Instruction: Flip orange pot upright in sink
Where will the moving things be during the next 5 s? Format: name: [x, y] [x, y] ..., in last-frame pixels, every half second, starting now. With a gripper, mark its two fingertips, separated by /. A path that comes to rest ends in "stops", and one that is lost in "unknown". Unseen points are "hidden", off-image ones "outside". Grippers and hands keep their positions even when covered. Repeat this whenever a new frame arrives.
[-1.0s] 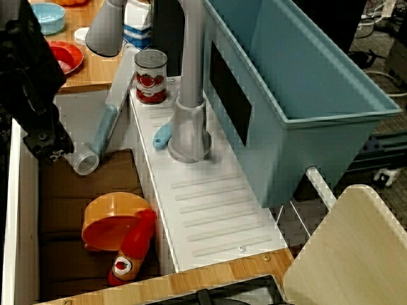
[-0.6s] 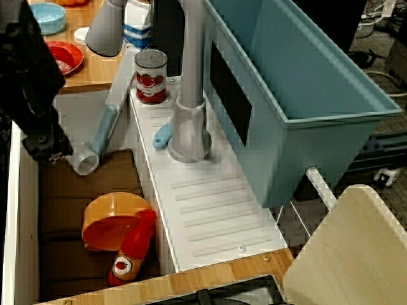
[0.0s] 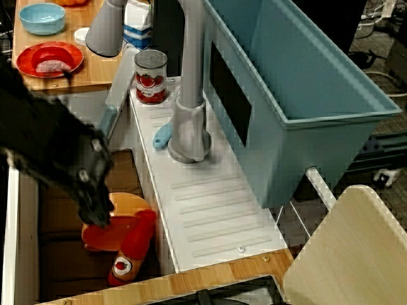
orange pot: [116, 222] [116, 222] [116, 222] [116, 222] [116, 222] [116, 223] [116, 226] [114, 228] [108, 230] [99, 225] [87, 216]
red ketchup bottle: [132, 249] [132, 249] [132, 249] [132, 249] [132, 249] [132, 248] [132, 247] [133, 248] [141, 254] [139, 258] [130, 260]
black robot gripper: [97, 226]/[108, 219] [114, 231]/[123, 226] [118, 231]/[127, 225] [111, 234]/[120, 229] [110, 235]/[119, 230] [115, 236]/[123, 231] [118, 240]/[126, 234] [119, 240]/[126, 235] [109, 232]/[116, 226] [99, 218]/[103, 212] [90, 202]/[88, 196]

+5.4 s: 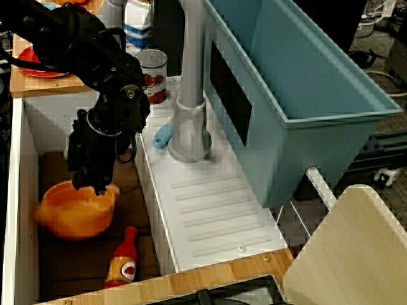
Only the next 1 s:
orange pot: [78, 209] [86, 202] [91, 198]
black robot gripper: [83, 189]/[75, 183] [81, 194]/[71, 170] [79, 196]/[69, 163]

